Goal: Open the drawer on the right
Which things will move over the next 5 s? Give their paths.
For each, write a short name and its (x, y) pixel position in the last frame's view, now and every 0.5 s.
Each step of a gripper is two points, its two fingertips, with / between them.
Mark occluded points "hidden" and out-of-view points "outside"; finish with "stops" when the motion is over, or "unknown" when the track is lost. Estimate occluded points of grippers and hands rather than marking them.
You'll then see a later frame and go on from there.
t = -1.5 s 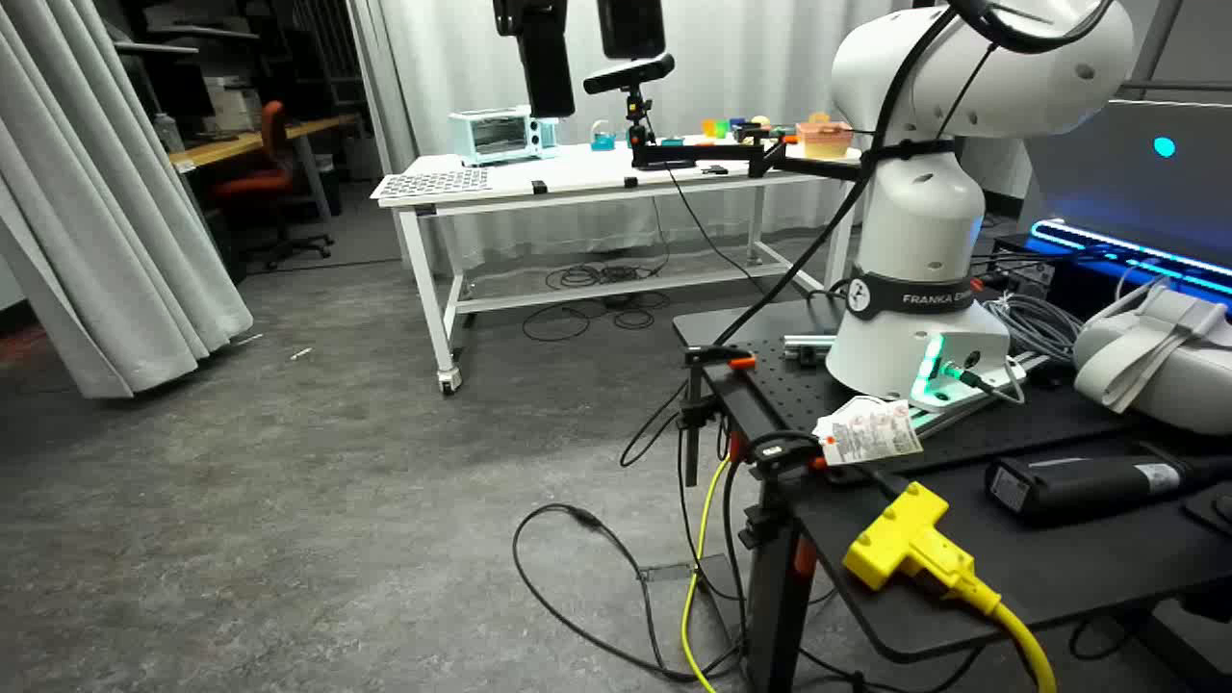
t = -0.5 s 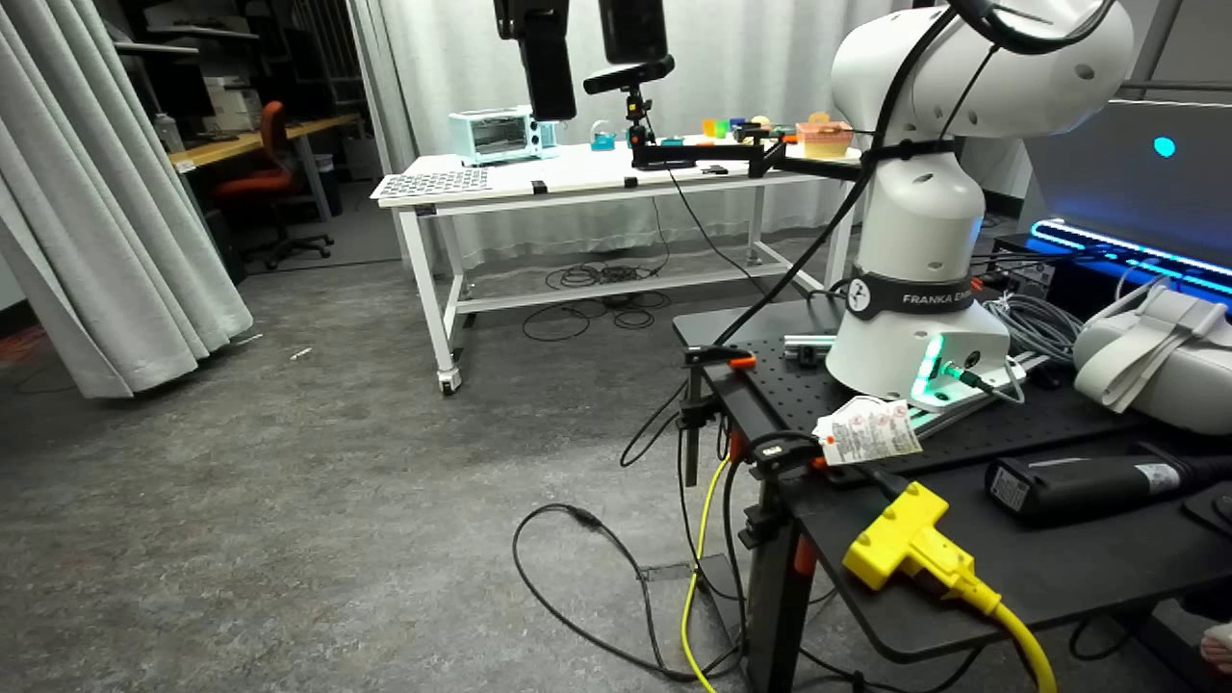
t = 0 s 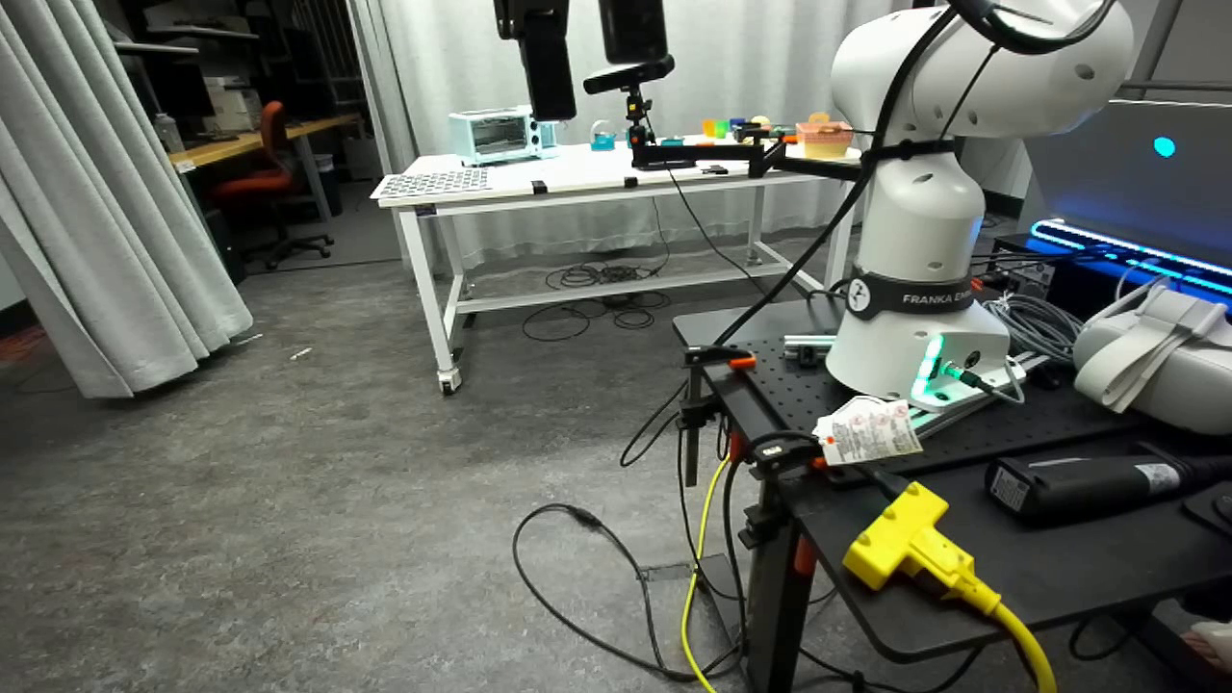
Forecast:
gripper: (554, 115)/(628, 64) (554, 115)/(628, 64) (554, 115)/(628, 64) (554, 115)/(628, 64) (551, 156)/(618, 131) (517, 286)/(562, 319) (503, 335)/(547, 380) (498, 352)/(541, 400) (410, 454)/(441, 523) (328, 569)/(339, 671) (331, 579)/(342, 681)

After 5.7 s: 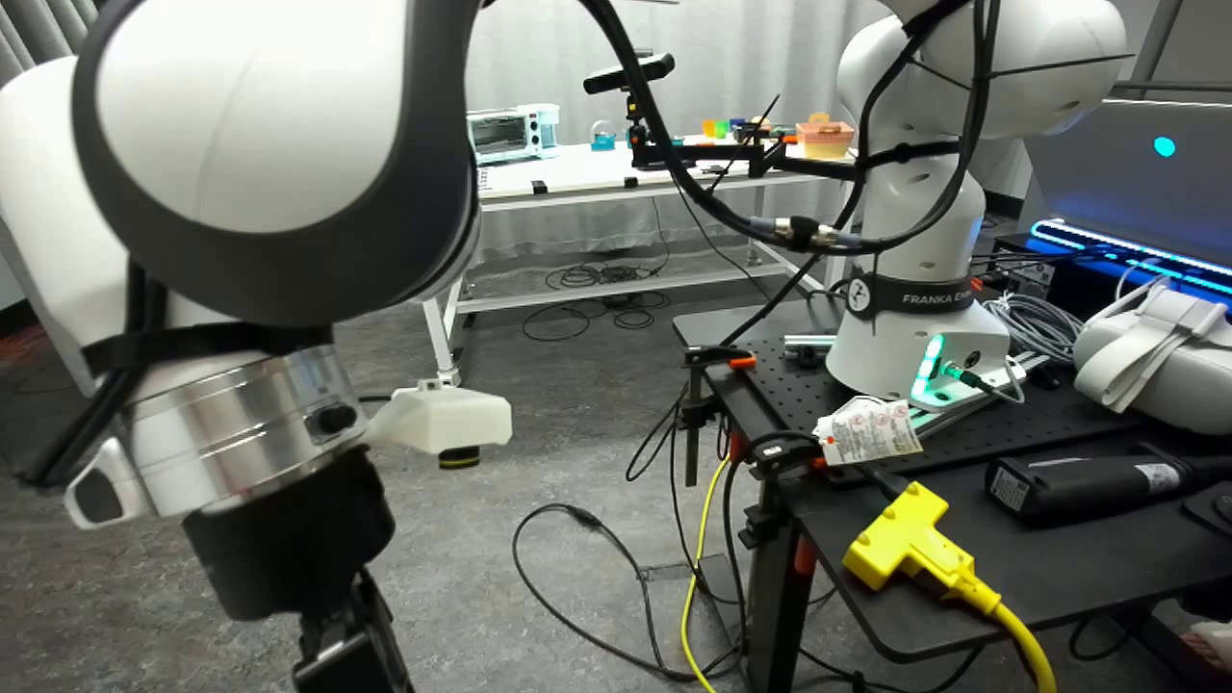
white drawer with wooden front: hidden hidden hidden hidden hidden hidden hidden (694, 672) (562, 654) stops
gripper: outside outside outside outside outside outside outside (424, 621)/(437, 690) (437, 537)/(453, 593) (387, 566)/(423, 638) (379, 659)/outside

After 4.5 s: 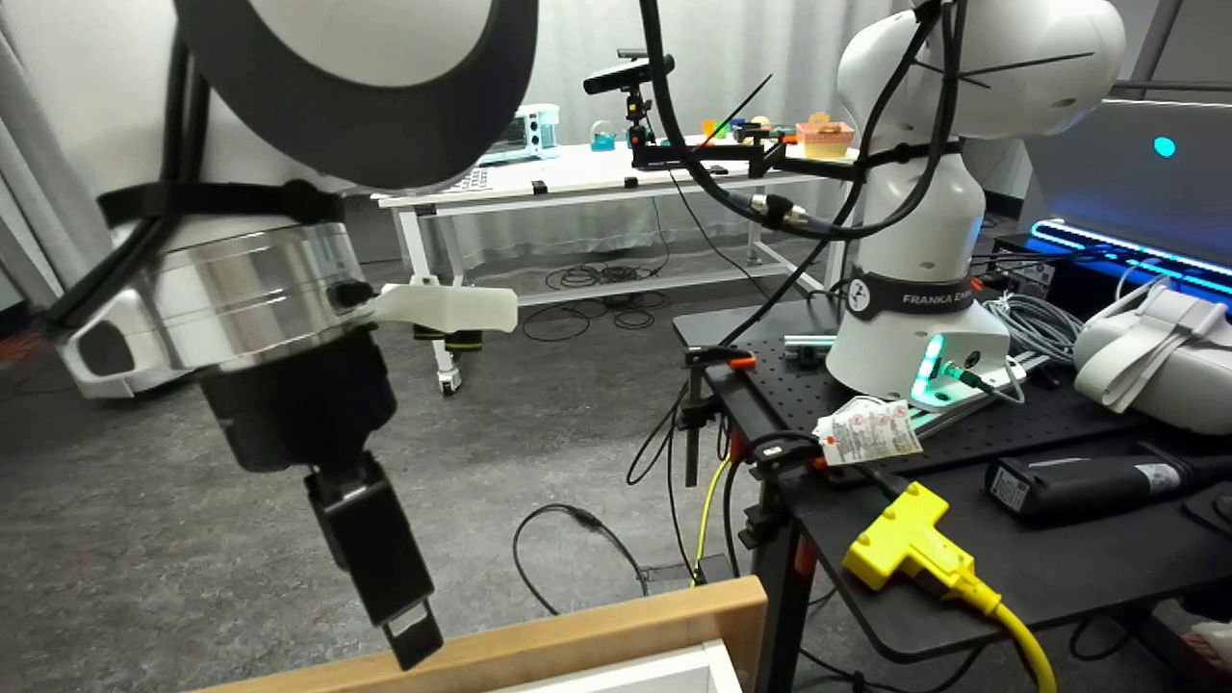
white drawer with wooden front: (562, 654) (562, 654) (525, 647) (485, 639) (465, 628) (449, 616) (433, 604) stops
gripper: (384, 572)/(422, 646) (382, 664)/outside outside (500, 680)/(501, 681) (480, 547)/(480, 547) (466, 503)/(466, 504) (465, 502)/(466, 502) (399, 539)/(399, 540) (340, 578)/(341, 579) (321, 600)/(342, 624) (294, 576)/(355, 627)

